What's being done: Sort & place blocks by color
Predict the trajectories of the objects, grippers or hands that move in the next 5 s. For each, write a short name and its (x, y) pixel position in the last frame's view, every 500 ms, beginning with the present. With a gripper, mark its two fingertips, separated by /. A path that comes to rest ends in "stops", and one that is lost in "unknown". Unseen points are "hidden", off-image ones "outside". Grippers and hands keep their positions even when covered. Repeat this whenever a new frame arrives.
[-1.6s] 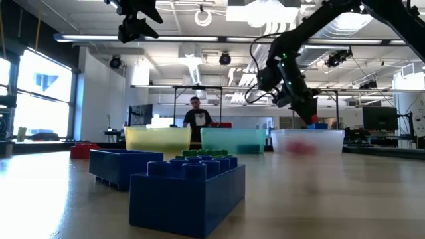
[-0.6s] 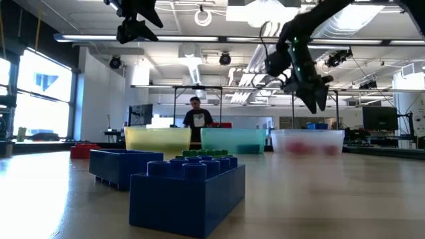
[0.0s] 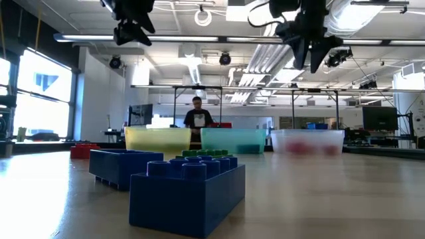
blue block: (126, 169) (126, 169) (126, 169) (126, 169) (126, 169) (126, 169) (126, 169) (126, 169) (129, 156) (134, 140) (152, 110)
robot's left gripper: (151, 44)/(154, 34) (152, 40)/(148, 29) (156, 10)/outside outside (162, 26)/(129, 13) (154, 82)/(115, 73) (144, 128)/(99, 127) (143, 136)/(95, 136) (138, 173)/(89, 182) (128, 173)/(105, 177) (152, 116)/(137, 117)
robot's right gripper: (300, 71)/(312, 73) (300, 59)/(314, 62) (300, 54)/(315, 58) (302, 50)/(316, 55) (301, 51)/(314, 56) (300, 52)/(313, 56) (300, 52)/(313, 56) (298, 51)/(311, 56) (296, 51)/(309, 56) (293, 50)/(307, 55) (292, 50)/(305, 55)

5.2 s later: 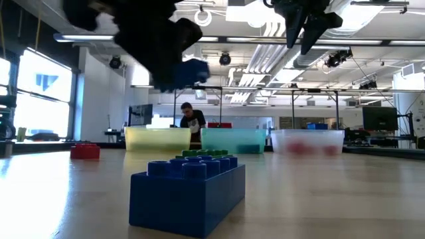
blue block: (181, 75) (215, 78) (216, 70) (220, 93) (223, 119) (221, 143) (223, 146) stops
robot's left gripper: (182, 86)/(173, 86) (212, 82)/(212, 83) (213, 73)/(216, 73) (217, 101)/(220, 102) (219, 115)/(222, 116) (218, 115)/(223, 116) (222, 98)/(228, 98) (229, 81)/(234, 79) (209, 81)/(214, 77) (199, 76)/(205, 71) (187, 67)/(189, 62)
robot's right gripper: (290, 49)/(302, 55) (279, 43)/(288, 51) (270, 42)/(281, 50) (270, 43)/(281, 51) (270, 43)/(281, 51) (270, 41)/(281, 50) (274, 33)/(282, 44) (284, 19)/(286, 35) (301, 4)/(291, 23) outside/(309, 12) outside/(373, 15)

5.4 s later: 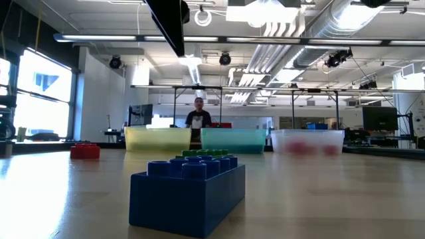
green block: hidden hidden hidden hidden hidden (418, 143) (367, 106) (288, 42) hidden hidden hidden
robot's left gripper: (182, 56)/(180, 48) (180, 52)/(177, 43) (181, 52)/(179, 43) (182, 52)/(179, 43) (182, 51)/(179, 43) (184, 52)/(179, 45) (179, 39)/(175, 34) (185, 19)/(183, 13) (204, 21)/(203, 13) (227, 2)/outside outside
robot's right gripper: outside outside outside outside outside outside (415, 133)/(395, 128) (283, 57)/(286, 59) (260, 11)/(264, 14) outside outside

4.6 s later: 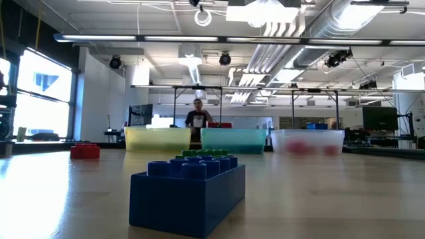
green block: hidden hidden hidden hidden hidden hidden hidden (209, 29) (201, 50) (190, 85) (178, 120)
robot's left gripper: outside outside outside outside outside outside outside (230, 6)/(232, 4) (201, 64)/(202, 64) (186, 108)/(187, 109) (178, 127)/(180, 128)
robot's right gripper: outside outside outside outside outside outside outside outside outside/(243, 1) outside/(244, 4) outside/(246, 7)

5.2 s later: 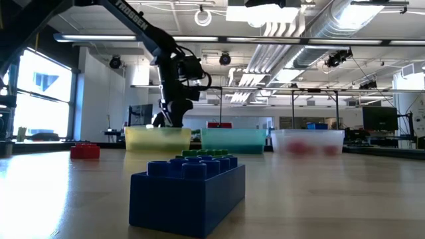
green block: (173, 133) (171, 139) (171, 145) stops
robot's left gripper: (176, 130)/(178, 131) (171, 130)/(174, 132) (167, 130)/(170, 133) (165, 122)/(169, 125) (182, 102)/(186, 100) (192, 94)/(193, 91) (196, 91)/(196, 87) (196, 91)/(197, 87) (196, 92)/(198, 87) (196, 92)/(199, 87) (201, 90)/(205, 85)
robot's right gripper: outside/(245, 6) outside/(223, 2) outside/(219, 9) outside/(221, 6) outside/(248, 18) (305, 11)/(308, 29) (387, 1)/(380, 22) outside outside outside outside

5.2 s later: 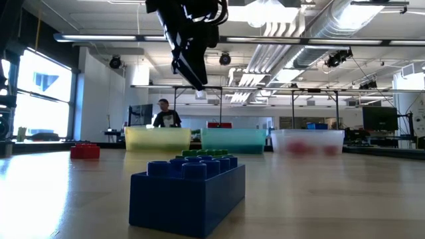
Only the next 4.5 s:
blue block: hidden hidden hidden hidden (350, 117) (309, 105) (241, 84) (242, 83) (239, 103) (235, 119)
robot's left gripper: (201, 90)/(205, 84) (201, 90)/(205, 84) (201, 90)/(205, 84) (201, 90)/(205, 85) (196, 93)/(201, 90) (192, 96)/(195, 93) (190, 97)/(193, 95) (188, 97)/(192, 95) (188, 98)/(192, 95) (177, 100)/(184, 97)
robot's right gripper: outside outside outside outside outside (261, 92)/(268, 101) (234, 84)/(239, 90) (238, 77)/(242, 80) (233, 106)/(237, 107) (231, 123)/(236, 125)

